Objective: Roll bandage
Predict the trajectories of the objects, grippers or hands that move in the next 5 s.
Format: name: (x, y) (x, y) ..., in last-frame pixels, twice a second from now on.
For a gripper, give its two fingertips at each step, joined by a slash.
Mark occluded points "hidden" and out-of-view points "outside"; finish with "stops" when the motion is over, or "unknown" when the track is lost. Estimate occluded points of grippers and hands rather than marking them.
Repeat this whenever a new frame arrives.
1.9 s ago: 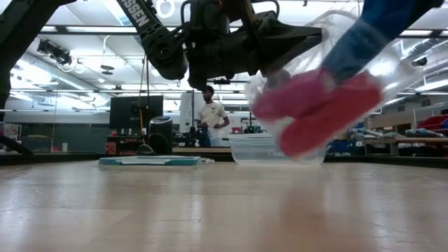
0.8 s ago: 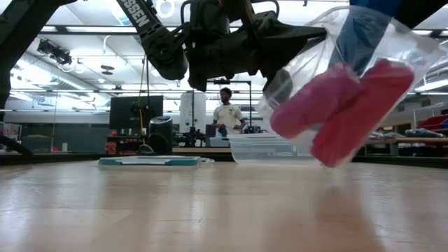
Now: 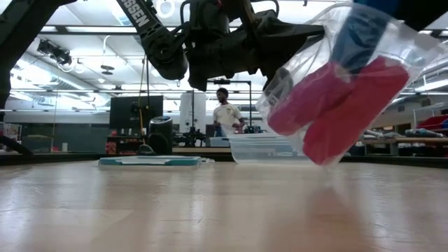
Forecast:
clear zip bag: (349, 78) (321, 79) (308, 80) (305, 82) (305, 80) (329, 61) (359, 56) (366, 78) (337, 83) (349, 73) (389, 49)
blue bandage roll: (363, 29) (343, 39) (343, 46) (337, 46) (340, 42) (353, 20) (364, 14) (371, 29) (367, 38) (371, 32) (389, 16)
pink bandage roll: (311, 99) (288, 94) (274, 85) (273, 87) (273, 86) (296, 75) (332, 83) (339, 99) (305, 94) (327, 84) (391, 56)
red bandage roll: (356, 109) (318, 112) (298, 110) (296, 111) (298, 109) (332, 90) (376, 88) (386, 104) (342, 113) (341, 112) hidden
robot's left gripper: (327, 28)/(327, 28) (326, 25)/(326, 25) (326, 23)/(326, 23) (326, 23)/(326, 23) (326, 23)/(326, 23) outside (332, 13)/(332, 13) (337, 27)/(337, 27) (338, 26)/(338, 26) (338, 24)/(338, 24) (338, 33)/(338, 33)
robot's right gripper: (396, 20)/(402, 39) (366, 43)/(377, 57) (362, 67)/(368, 74) (343, 60)/(348, 66) (350, 63)/(351, 63) outside outside/(413, 8) (410, 29)/(408, 42) (390, 65)/(390, 71) (401, 57)/(401, 57) outside

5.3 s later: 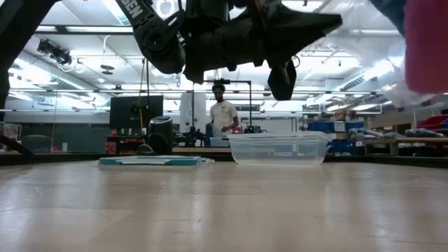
clear zip bag: (413, 35) (383, 54) (374, 64) (400, 52) (395, 54) (389, 62) (384, 70) (384, 72) (386, 73) (373, 84) (368, 83)
blue bandage roll: (399, 6) (376, 17) (365, 26) (375, 14) (372, 20) (367, 28) (358, 33) (360, 36) (362, 33) (354, 36) (358, 41)
pink bandage roll: (430, 39) (391, 68) (373, 80) (402, 62) (397, 68) (385, 80) (375, 93) (379, 95) (381, 91) (362, 107) (357, 108)
red bandage roll: hidden (427, 55) (417, 73) (446, 46) (441, 56) (434, 71) (424, 77) (422, 77) (429, 80) (407, 90) (400, 96)
robot's left gripper: (341, 21)/(341, 21) (340, 24)/(340, 23) (337, 25)/(337, 25) (336, 23)/(336, 23) (335, 24)/(335, 24) (334, 21)/(334, 21) (334, 40)/(334, 40) (333, 41)/(333, 41) (332, 38)/(332, 38) (332, 48)/(332, 48) (332, 41)/(332, 41)
robot's right gripper: outside outside outside outside outside outside (408, 18)/(408, 18) (407, 15)/(407, 15) (414, 26)/(414, 26) (366, 34)/(366, 34) (373, 41)/(373, 41)

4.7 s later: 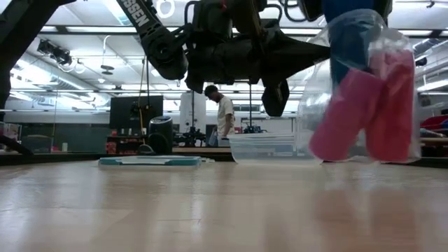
clear zip bag: (360, 92) (374, 77) (370, 76) (362, 93) (354, 97) (353, 99) (344, 102) (335, 105) (327, 107) (322, 108) (306, 103)
blue bandage roll: (350, 45) (363, 38) (367, 39) (367, 41) (368, 47) (372, 50) (371, 57) (370, 65) (371, 76) (358, 83) (343, 78)
pink bandage roll: (346, 115) (364, 104) (365, 97) (332, 113) (318, 113) (319, 112) (319, 112) (318, 113) (312, 112) (311, 112) (285, 103)
red bandage roll: (391, 106) (406, 90) (407, 92) (383, 117) (358, 126) (359, 129) (354, 133) (347, 137) (338, 140) (333, 143) (307, 136)
robot's left gripper: (331, 48)/(331, 48) (331, 38)/(331, 38) (331, 35)/(331, 35) (331, 46)/(331, 46) (331, 51)/(331, 51) (330, 60)/(330, 60) stops
robot's right gripper: (366, 44)/(366, 44) (371, 35)/(371, 35) (390, 30)/(390, 30) (417, 6)/(416, 14) outside outside (399, 24)/(399, 25) (397, 32)/(398, 38) (406, 44)/(421, 56) (377, 72)/(391, 81) (343, 64)/(354, 75)

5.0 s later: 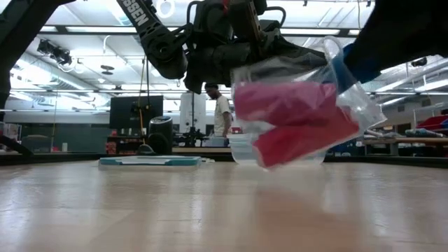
clear zip bag: (306, 103) (295, 93) (320, 102) (336, 99) (347, 92) (342, 87) (350, 85) (366, 87) (383, 88) (399, 90) (387, 89)
blue bandage roll: (343, 78) (343, 80) (361, 73) (370, 60) (375, 45) (374, 41) (375, 32) (378, 37) (382, 42) (385, 48) (367, 49)
pink bandage roll: (285, 103) (270, 82) (289, 106) (306, 112) (318, 108) (314, 102) (321, 100) (349, 106) (377, 111) (405, 117) (390, 115)
red bandage roll: (307, 136) (284, 122) (318, 135) (344, 133) (361, 124) (356, 119) (370, 116) (394, 107) (419, 98) (444, 90) (428, 88)
robot's left gripper: (330, 58)/(330, 58) (329, 56)/(329, 56) (329, 56)/(329, 56) (330, 50)/(330, 50) (331, 39)/(331, 39) (331, 34)/(331, 34) (330, 33)/(329, 30) (330, 29)/outside (364, 3)/outside (365, 5)/outside (324, 27)/(312, 24)
robot's right gripper: (343, 64)/(354, 75) (344, 70)/(352, 80) (391, 9)/(392, 33) outside (430, 68)/(431, 76) (405, 82)/(405, 85) (421, 71)/(421, 72) outside outside outside (414, 37)/(412, 38)

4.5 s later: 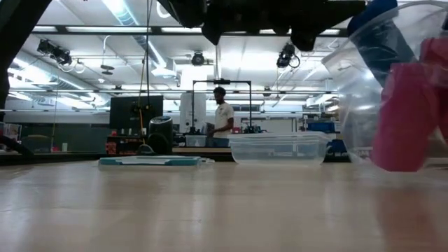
clear zip bag: (399, 90) (387, 89) (375, 88) (363, 87) (361, 82) (359, 82) (360, 84) (362, 85) (363, 85) (360, 84) (343, 77)
blue bandage roll: (385, 48) (367, 49) (349, 49) (330, 50) (328, 49) (328, 49) (329, 49) (331, 48) (332, 48) (328, 50) (312, 41)
pink bandage roll: (405, 117) (390, 115) (375, 113) (360, 111) (354, 108) (347, 108) (348, 109) (355, 110) (362, 110) (357, 109) (335, 102)
red bandage roll: (444, 90) (428, 88) (413, 86) (397, 84) (395, 80) (390, 82) (391, 84) (396, 84) (402, 83) (398, 82) (376, 84)
robot's left gripper: (365, 5)/outside (324, 27)/(312, 24) (320, 24)/(307, 36) (322, 23)/(304, 41) (317, 23)/(297, 44) (319, 18)/(300, 39) (317, 18)/(299, 38) (324, 11)/(304, 33) (323, 9)/(310, 25) (315, 18)/(310, 24) (293, 12)/(291, 13)
robot's right gripper: outside (414, 37)/(412, 38) (382, 41)/(380, 42) (372, 33)/(370, 35) (369, 31)/(367, 32) (367, 26)/(365, 28) (378, 35)/(375, 36) (378, 35)/(376, 36) (373, 30)/(371, 32) (370, 29)/(369, 31) (366, 27)/(365, 28)

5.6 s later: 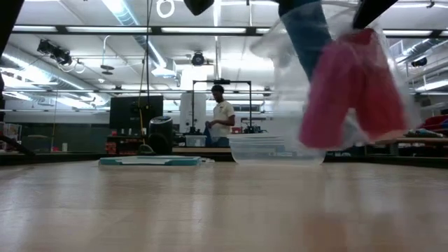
clear zip bag: (337, 71) (359, 64) (381, 34) (388, 43) (387, 86) (400, 114) (406, 149) stops
blue bandage roll: (308, 38) (325, 43) (353, 28) (363, 39) (349, 80) (364, 115) hidden hidden hidden hidden hidden
pink bandage roll: (329, 95) (379, 83) (413, 35) (422, 35) (419, 102) (431, 141) (440, 161) stops
red bandage roll: (374, 84) (399, 46) (420, 14) hidden (423, 76) (427, 105) (413, 140) stops
robot's left gripper: (294, 9)/(294, 9) (305, 18)/(305, 18) (326, 9)/(326, 9) (332, 5)/(332, 5) (341, 36)/(335, 38) (346, 61)/(345, 63) (326, 65)/(324, 68) (358, 21)/(355, 13) (348, 33)/(352, 20) (333, 15)/outside (299, 95)/(299, 84)
robot's right gripper: (355, 28)/(354, 29) (327, 14)/(326, 15) outside outside (346, 26)/(342, 33) (341, 33)/(337, 42) (357, 38)/(354, 47) (423, 59)/(421, 67) (439, 111)/(441, 114) (424, 109)/(426, 111) outside

